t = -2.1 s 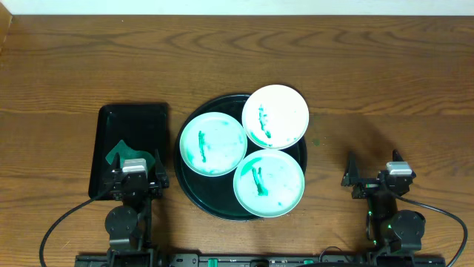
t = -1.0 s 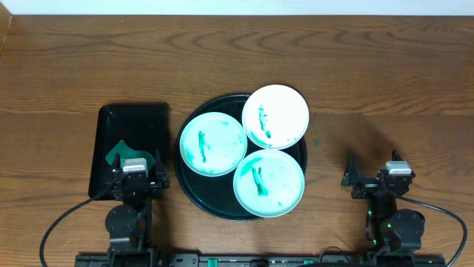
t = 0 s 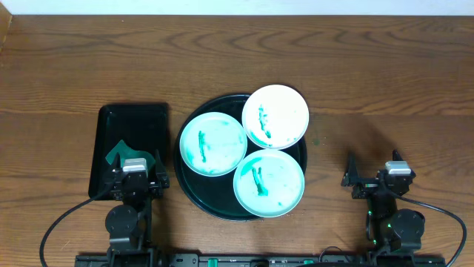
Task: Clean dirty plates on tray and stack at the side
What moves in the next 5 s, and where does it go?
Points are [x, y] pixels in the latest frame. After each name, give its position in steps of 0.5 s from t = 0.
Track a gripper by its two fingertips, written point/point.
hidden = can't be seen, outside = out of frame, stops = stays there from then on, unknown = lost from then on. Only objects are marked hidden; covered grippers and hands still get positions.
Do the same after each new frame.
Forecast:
robot's left gripper: [120, 154]/[156, 152] [120, 154]/[156, 152] [121, 153]/[157, 151] [116, 138]/[154, 138] [113, 104]/[152, 106] [120, 105]/[157, 107] [121, 106]/[157, 107] [113, 118]/[147, 114] [113, 125]/[144, 119] [111, 127]/[142, 120] [117, 154]/[145, 144]
robot's right gripper: [351, 151]/[392, 151] [351, 151]/[392, 151] [353, 148]/[395, 147] [357, 133]/[403, 129] [336, 104]/[374, 97] [307, 98]/[333, 93] [248, 117]/[264, 116] [239, 138]/[247, 138] [241, 139]/[248, 139] [242, 139]/[243, 139] [242, 138]/[242, 138]

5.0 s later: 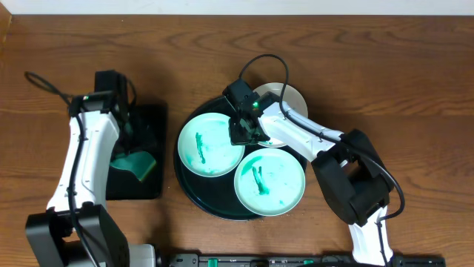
green sponge: [130, 159] [132, 159] [133, 160] [136, 162] [131, 158] [154, 155] [177, 153] [196, 150] [202, 147] [203, 149] [208, 146]
robot's left gripper: [117, 154]/[145, 144] [121, 158]/[137, 145] [123, 163]/[134, 150] [130, 160]/[132, 158] [125, 153]/[127, 152] [152, 136]/[154, 136] [183, 136]/[185, 135] [199, 144]/[200, 144] [209, 139]/[211, 139] [199, 143]/[201, 143] [214, 137]/[216, 137]

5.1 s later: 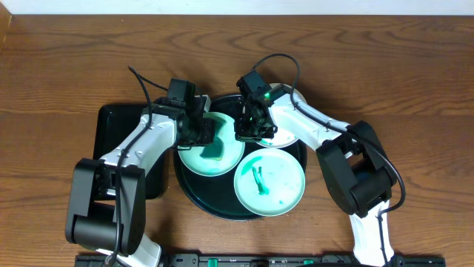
green sponge: [210, 145] [197, 151] [213, 146] [206, 148] [200, 153] [215, 154] [208, 146] [201, 155] [213, 148] [212, 141] [198, 141]
robot's left gripper: [208, 138]/[210, 137] [191, 147]/[193, 147] [219, 140]/[220, 140] [196, 133]/[198, 133] [203, 152]/[205, 152] [221, 146]/[223, 146] [194, 139]/[196, 139] [204, 151]/[206, 151] [225, 144]/[227, 144] [209, 127]/[211, 127] [184, 140]/[186, 140]

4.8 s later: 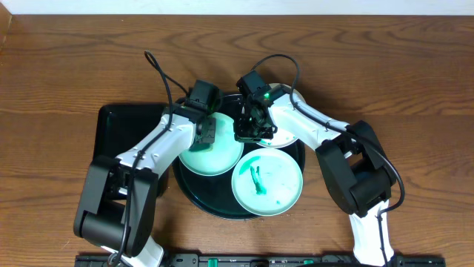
green sponge: [202, 139] [192, 145] [154, 129] [146, 130] [138, 131] stops
mint green plate: [211, 144] [210, 144] [210, 144] [214, 133] [219, 122] [217, 115] [218, 134] [271, 135] [324, 135] [355, 136] [353, 138]
robot's left gripper: [193, 133]/[195, 134] [189, 135]/[191, 135] [147, 118]/[149, 118] [131, 120]/[133, 119] [131, 120]/[133, 119] [131, 120]/[133, 119] [131, 119]/[133, 118] [131, 119]/[133, 118] [131, 118]/[133, 117] stops
robot's right gripper: [241, 140]/[241, 140] [241, 140]/[241, 140] [240, 139]/[240, 139] [238, 121]/[238, 121] [240, 110]/[240, 110] [236, 110]/[236, 110] [247, 116]/[247, 116] [351, 91]/[351, 91] [403, 133]/[403, 133] [385, 150]/[387, 151] [369, 135]/[375, 138]

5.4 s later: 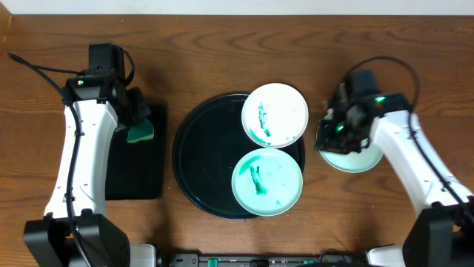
green sponge: [139, 128] [139, 128] [139, 128] [139, 128] [139, 128] [149, 130] [165, 135] [183, 144] [197, 155] [204, 156] [209, 156]
mint green plate: [267, 182] [266, 182] [261, 181] [240, 172] [220, 162] [211, 159] stops
robot's left gripper: [132, 116]/[133, 116] [132, 116]/[133, 116] [132, 116]/[133, 116] [132, 116]/[133, 116] [132, 116]/[133, 116] [136, 116]/[138, 115] [153, 120]/[155, 119] [189, 140]/[191, 140] [198, 149]/[199, 149] [214, 150]/[216, 150] [209, 151]/[211, 150]
robot's right gripper: [313, 149]/[319, 150] [293, 171]/[299, 171] [292, 174]/[297, 174] [282, 173]/[282, 173] [245, 152]/[245, 152] [240, 157]/[250, 156] [242, 158]/[242, 158] stops

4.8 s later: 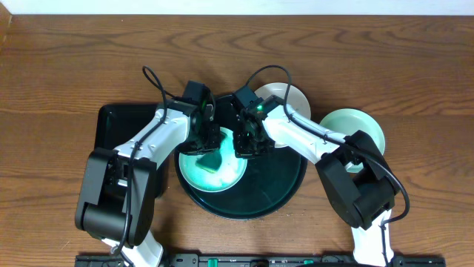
green sponge: [209, 156] [213, 158] [216, 156] [202, 159] [198, 170] [199, 169] [203, 159] [201, 153] [186, 136] [165, 136] [152, 139]
mint green plate: [213, 159] [213, 159] [212, 159] [211, 158] [211, 162] [212, 160] [215, 153] [215, 149] [212, 151] stops
robot's left gripper: [210, 149]/[212, 149] [220, 153]/[222, 153] [219, 149]/[220, 149] [201, 153]/[203, 153] [190, 169]/[192, 169] [210, 162]/[212, 162] [212, 147]/[214, 146] [194, 147]/[196, 147] [182, 123]/[184, 123] [151, 125]/[153, 124] [149, 129]/[151, 129]

